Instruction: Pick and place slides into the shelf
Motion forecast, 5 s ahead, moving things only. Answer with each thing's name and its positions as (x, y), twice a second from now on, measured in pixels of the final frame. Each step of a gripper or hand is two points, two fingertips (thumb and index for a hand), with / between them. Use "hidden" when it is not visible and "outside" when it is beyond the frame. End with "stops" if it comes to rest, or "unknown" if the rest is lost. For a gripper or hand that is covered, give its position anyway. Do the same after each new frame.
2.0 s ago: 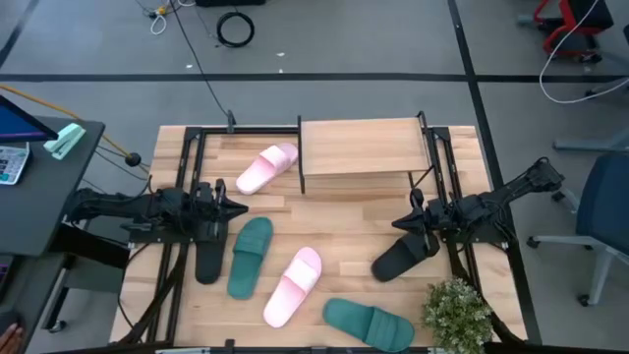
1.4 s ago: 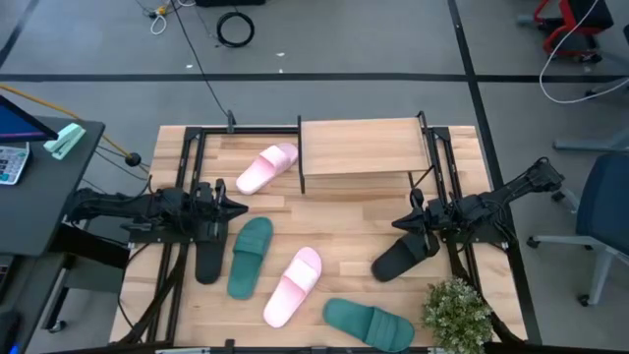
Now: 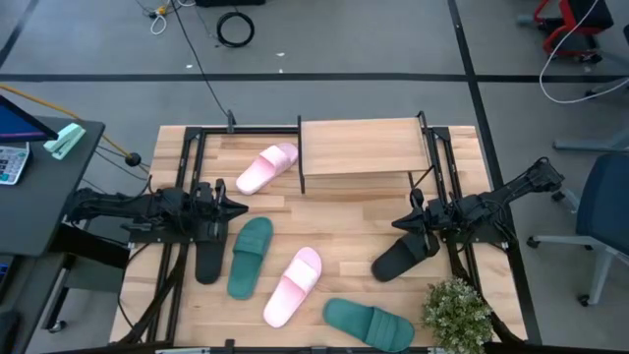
pink slide sandal: (267, 168) (267, 168) (267, 168) (267, 168) (267, 168) (267, 168) (267, 168) (267, 168) (269, 167) (271, 161) (278, 149)
human hand on the right: outside outside outside (62, 25)/(55, 29) outside (286, 10)/(279, 14) (323, 20)/(316, 23) (391, 40)/(384, 42) (483, 52)/(476, 55) outside outside
robot's left gripper: (249, 209)/(248, 211) (249, 209)/(248, 212) (249, 209)/(248, 211) (248, 205)/(248, 206) (249, 213)/(249, 215) (242, 169)/(245, 176) (255, 157)/(256, 169) (268, 154)/(267, 165) (272, 147)/(272, 155) (267, 143)/(267, 144) (273, 133)/(273, 134)
robot's right gripper: (392, 225)/(392, 225) (392, 225)/(392, 225) (395, 221)/(395, 221) (406, 210)/(406, 209) (395, 211)/(395, 204) (389, 198)/(394, 181) (380, 194)/(385, 179) (379, 190)/(385, 175) stops

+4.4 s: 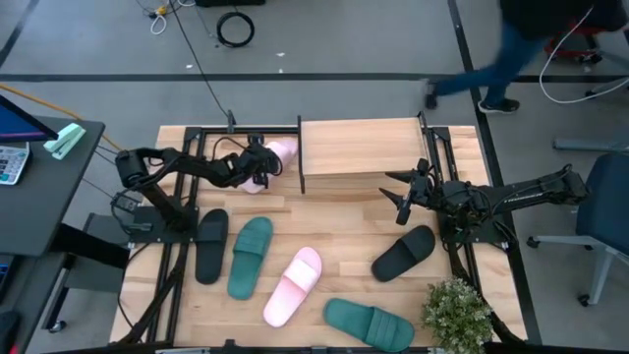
pink slide sandal: (270, 165) (274, 145) (292, 168) (311, 192) (325, 207) (323, 193) (320, 189) (320, 189) (320, 189) (319, 185) (318, 180)
robot's left gripper: (269, 149)/(269, 150) (271, 131)/(271, 131) (286, 175)/(286, 176) (304, 199)/(304, 200) (318, 188)/(318, 189) (320, 177)/(322, 181) (324, 192)/(329, 202) (313, 198)/(313, 199) (292, 166)/(292, 167) (282, 156)/(283, 156) (282, 154)/(283, 155)
robot's right gripper: (379, 188)/(385, 174) (379, 188)/(385, 174) (379, 188)/(385, 175) (379, 188)/(385, 175) (379, 188)/(385, 176) (379, 188)/(385, 176) (377, 199)/(380, 187) (366, 217)/(366, 216) (342, 231)/(342, 231) (330, 229)/(330, 229) (332, 218)/(332, 218)

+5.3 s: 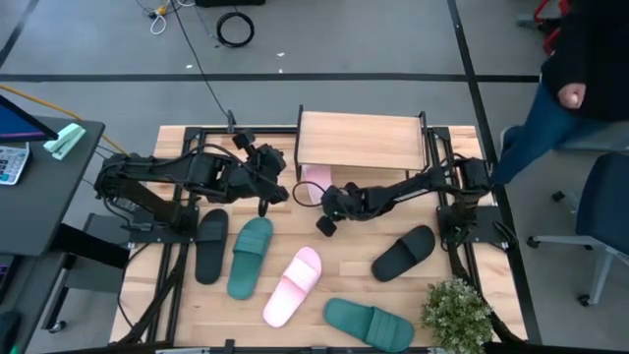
pink slide sandal: (317, 178) (315, 166) stops
human hand on the right: (561, 98)/(568, 105) (555, 96)/(560, 104) (581, 90)/(585, 97) outside outside outside outside outside outside outside outside
robot's left gripper: (282, 153)/(283, 153) (282, 148)/(282, 149) (281, 147)/(282, 148) (281, 147)/(282, 148) (276, 173)/(277, 175) (281, 241)/(277, 250) (292, 257)/(285, 270) (297, 281)/(291, 294) (301, 287)/(296, 300) (306, 276)/(303, 286) (308, 264)/(306, 274)
robot's right gripper: (325, 208)/(325, 208) (320, 193)/(320, 193) (317, 194)/(317, 194) (313, 200)/(314, 198) (313, 240)/(314, 236) (337, 254)/(337, 248) (341, 246)/(342, 240) (339, 246)/(341, 240) (342, 259)/(343, 253) (345, 268)/(345, 261) (345, 268)/(346, 261)

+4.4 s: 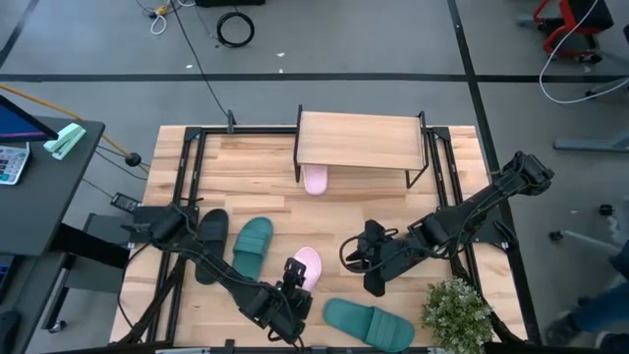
pink slide sandal: (295, 286) (298, 281) (306, 271) (332, 244) (345, 217) (342, 202) (342, 202) (342, 202) (342, 202) (341, 200) (341, 182)
robot's left gripper: (305, 277)/(301, 288) (307, 268)/(305, 278) (310, 258)/(310, 259) (334, 226)/(334, 226) (346, 193)/(346, 194) (343, 180)/(344, 185) (347, 187)/(347, 198) (330, 198)/(330, 207) (273, 198)/(279, 205) (259, 208)/(265, 216) (259, 210)/(264, 218)
robot's right gripper: (345, 268)/(346, 261) (345, 268)/(346, 261) (345, 267)/(346, 261) (349, 272)/(349, 267) (361, 278)/(361, 277) (360, 271)/(360, 271) (351, 259)/(351, 259) (349, 252)/(349, 252) (347, 246)/(347, 246) (343, 233)/(343, 233) (337, 199)/(337, 199)

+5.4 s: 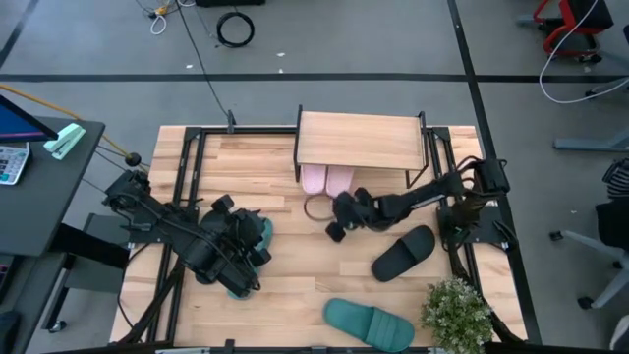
green slide sandal: (251, 258) (251, 258) (251, 258) (251, 254) (251, 254) (251, 254) (252, 252) (255, 238) (266, 231) (300, 235) (341, 226)
robot's left gripper: (259, 211)/(264, 218) (244, 242)/(246, 251) (244, 252)/(245, 265) (244, 248)/(245, 256) (243, 247)/(244, 255) (244, 242)/(245, 249) (247, 240)/(248, 247) (252, 224)/(253, 230) (256, 218)/(256, 218) (301, 235)/(301, 236) (344, 214)/(344, 214)
robot's right gripper: (333, 213)/(333, 213) (342, 267)/(342, 266) (347, 278)/(347, 273) (340, 263)/(342, 256) (340, 263)/(342, 256) (340, 263)/(341, 256) (340, 263)/(341, 256) (340, 263)/(341, 256) (340, 263)/(341, 256) (357, 281)/(357, 274) (378, 286)/(378, 280)

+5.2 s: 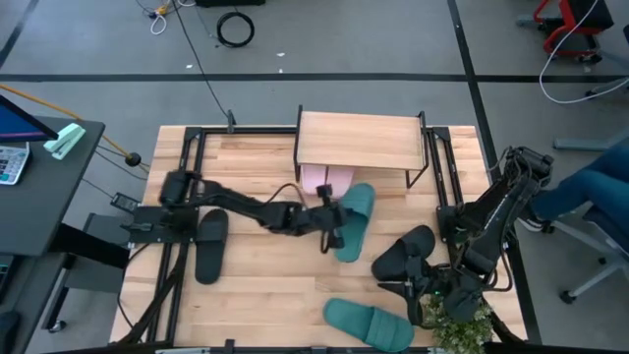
green slide sandal: (355, 222) (365, 204) (369, 191) (369, 189) (369, 190) (369, 192) (369, 191) (369, 184) (369, 178) (369, 172) (369, 169)
robot's left gripper: (352, 211)/(352, 211) (376, 191)/(376, 191) (368, 176)/(368, 176) (367, 176)/(368, 179) (367, 190)/(370, 202) (369, 230)/(369, 231) (369, 240)/(369, 241) (369, 230)/(369, 230) (368, 218)/(368, 218) (367, 198)/(367, 198) (369, 206)/(370, 207)

